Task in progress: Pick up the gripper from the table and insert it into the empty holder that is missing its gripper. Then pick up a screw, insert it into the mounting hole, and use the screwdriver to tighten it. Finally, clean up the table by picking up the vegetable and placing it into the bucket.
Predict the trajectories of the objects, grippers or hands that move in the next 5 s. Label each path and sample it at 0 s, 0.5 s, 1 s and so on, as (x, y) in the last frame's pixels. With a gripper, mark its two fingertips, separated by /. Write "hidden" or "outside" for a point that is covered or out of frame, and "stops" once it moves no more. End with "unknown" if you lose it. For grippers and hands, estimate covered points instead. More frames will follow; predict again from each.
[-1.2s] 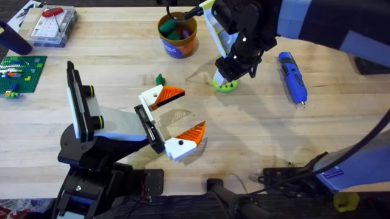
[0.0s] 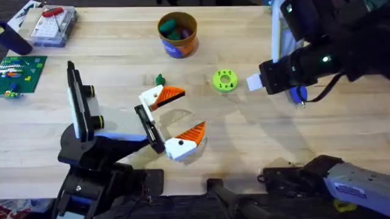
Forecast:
small black screw: (227, 86) (227, 86) hidden hidden hidden hidden hidden hidden hidden (249, 54) hidden
right gripper: (250, 84)/(252, 88) (237, 86)/(239, 89) (228, 87)/(230, 90) (223, 87)/(225, 90) (223, 86)/(225, 89) (224, 85)/(226, 88) (225, 84)/(227, 87) (228, 82)/(230, 85) (240, 66)/(242, 69) (238, 49)/(241, 52) (208, 43)/(211, 46)

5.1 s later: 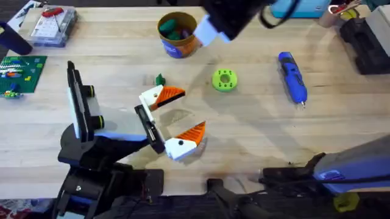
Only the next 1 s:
right gripper: (202, 42)/(205, 44) (182, 61)/(186, 63) (162, 80)/(166, 82)

